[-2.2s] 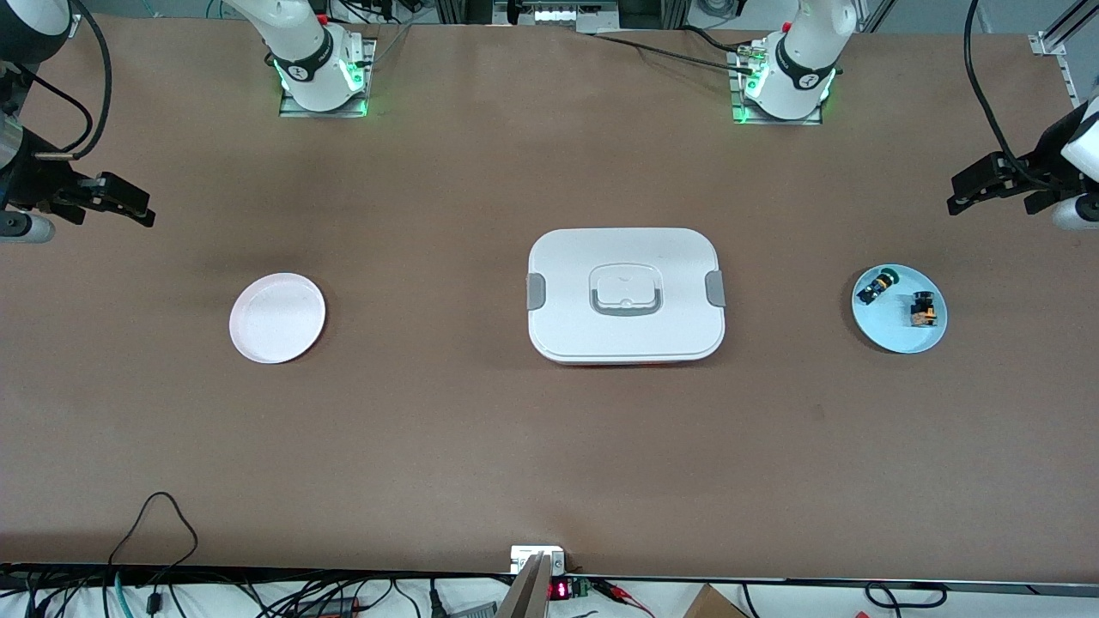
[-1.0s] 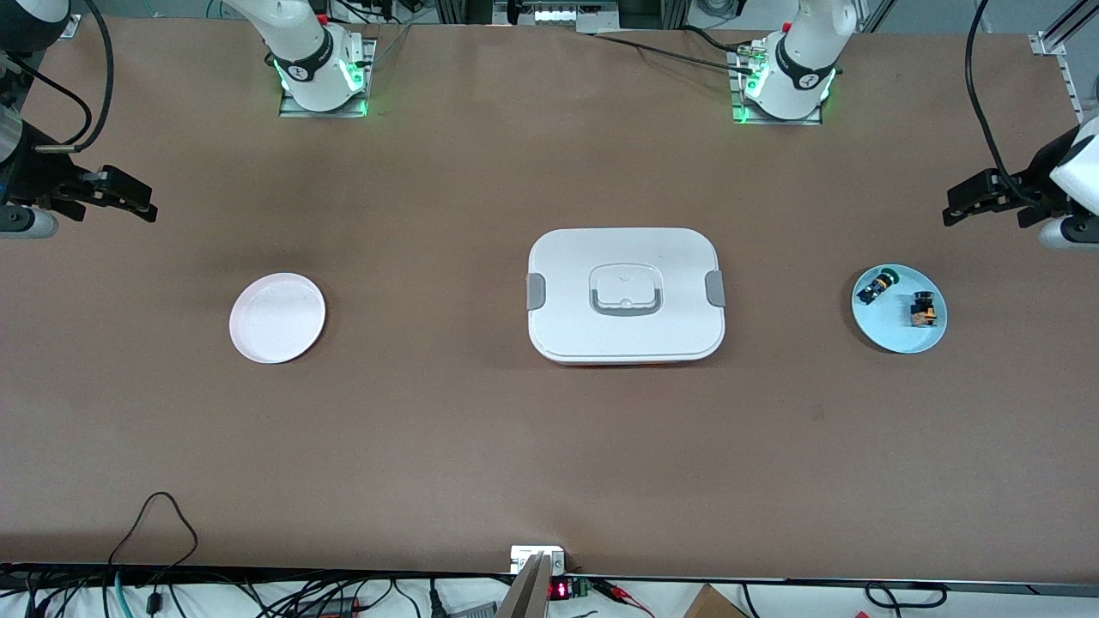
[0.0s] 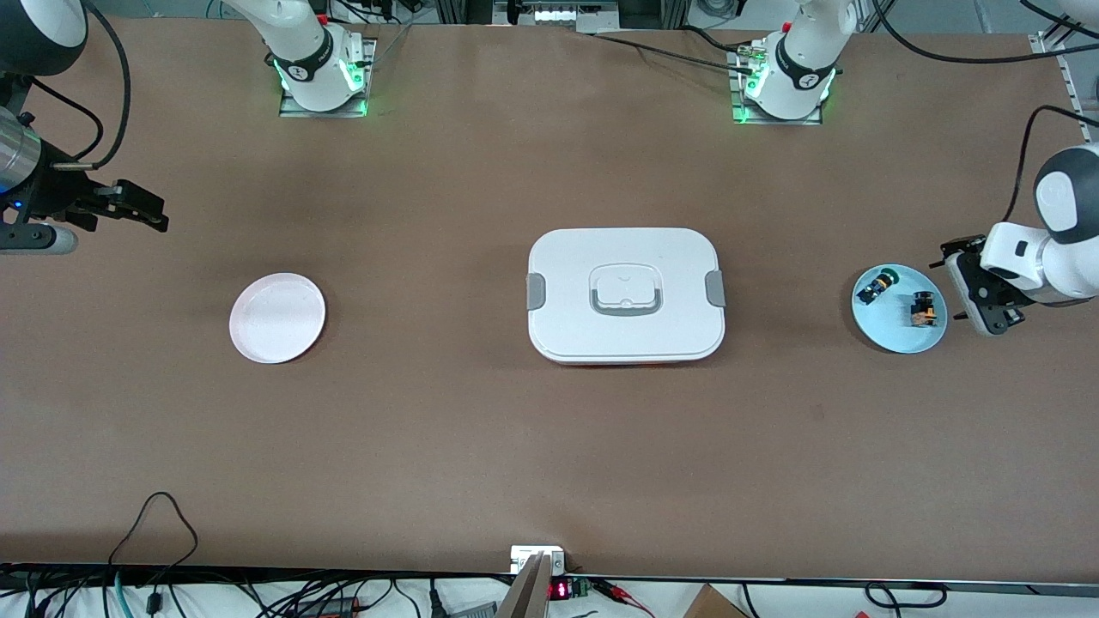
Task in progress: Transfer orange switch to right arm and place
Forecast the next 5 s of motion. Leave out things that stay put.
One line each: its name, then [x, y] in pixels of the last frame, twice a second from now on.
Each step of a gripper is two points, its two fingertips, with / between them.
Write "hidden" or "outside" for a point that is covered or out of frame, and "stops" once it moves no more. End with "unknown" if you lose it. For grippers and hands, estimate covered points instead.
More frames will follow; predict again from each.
orange and black switch: [922, 309] [922, 309] [922, 309] [922, 309] [922, 310] [923, 313] [888, 314] [777, 290] [650, 252] [560, 236] [541, 239]
robot's left gripper: [934, 267]/[957, 313] [938, 287]/[943, 333] [939, 288]/[941, 332] [933, 290]/[935, 333] [929, 290]/[930, 333] [925, 299]/[926, 331] [905, 306]/[914, 342] [777, 273]/[780, 317] [634, 222]/[631, 272] [556, 211]/[558, 262] [537, 214]/[543, 266]
robot's right gripper: [96, 225]/[162, 226] [92, 225]/[158, 226] [95, 226]/[160, 227] [119, 231]/[179, 231] [183, 241]/[232, 237] [276, 234]/[302, 227] [370, 236]/[373, 223] [448, 234]/[437, 221] [493, 233]/[479, 225] [514, 240]/[505, 232] [529, 234]/[522, 226]

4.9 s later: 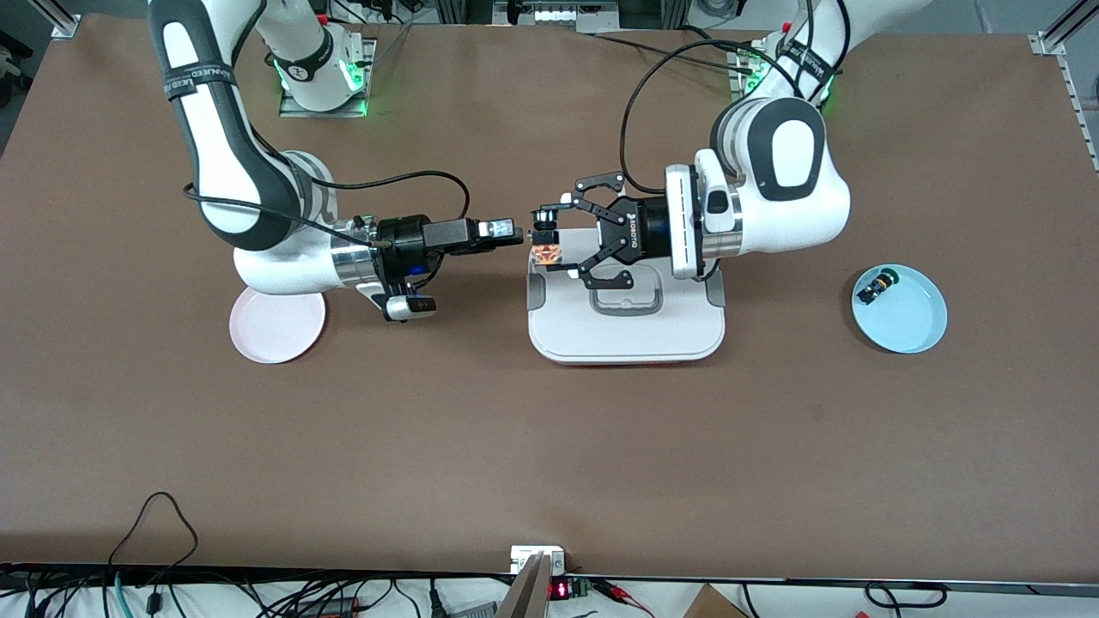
orange and black switch: [544, 239] [534, 240] [532, 242] [532, 242] [532, 242] [530, 247] [500, 262] [410, 275] [352, 275] hidden hidden
robot's left gripper: [540, 213]/[545, 265] [528, 217]/[534, 268] [528, 217]/[534, 269] [528, 218]/[535, 269] [528, 219]/[535, 271] [541, 216]/[552, 286] [667, 296]/[692, 363] [854, 349]/[895, 404] [981, 320]/[1033, 365] [982, 264]/[1052, 294] [926, 233]/[997, 229]
robot's right gripper: [527, 235]/[520, 227] [533, 241]/[527, 232] [535, 249]/[530, 240] [545, 253]/[543, 246] [546, 253]/[544, 247] [547, 256]/[545, 248] [523, 273]/[523, 264] [411, 285]/[417, 272] [312, 291]/[319, 274] [265, 313]/[270, 295] [275, 330]/[277, 314]

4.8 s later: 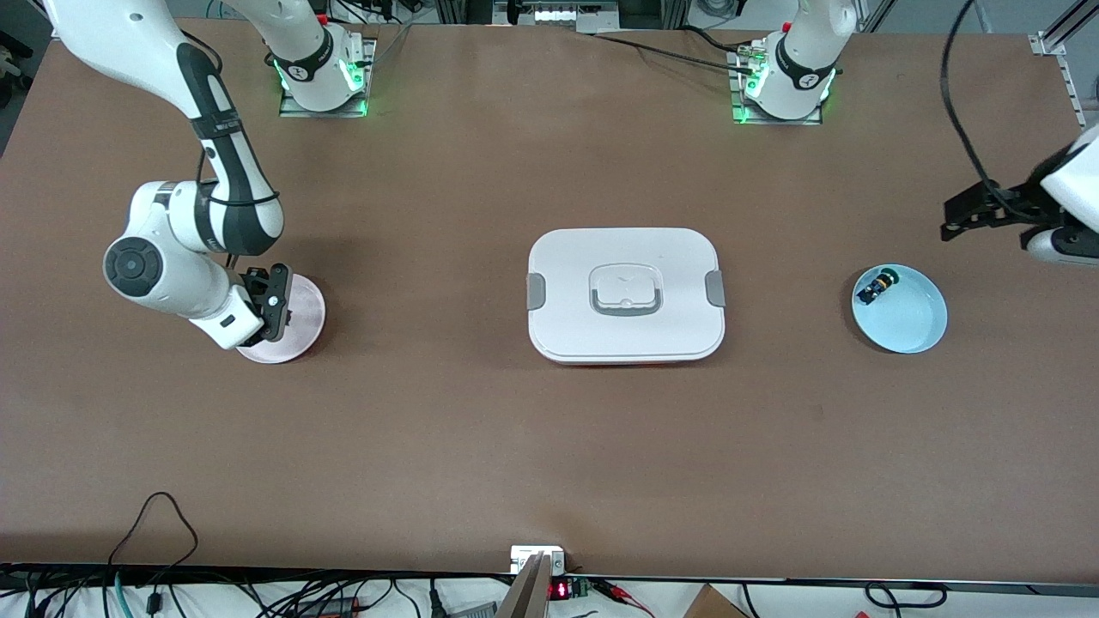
robot's left gripper: [945, 235]/[1019, 244] [932, 245]/[1002, 239] [952, 257]/[1022, 251] stops
robot's right gripper: [271, 326]/[274, 309] [279, 327]/[281, 312] [281, 325]/[284, 306] [255, 339]/[271, 294] [219, 326]/[253, 282] [211, 274]/[263, 262] [97, 239]/[163, 244] [61, 252]/[126, 260] [69, 243]/[133, 247] stops

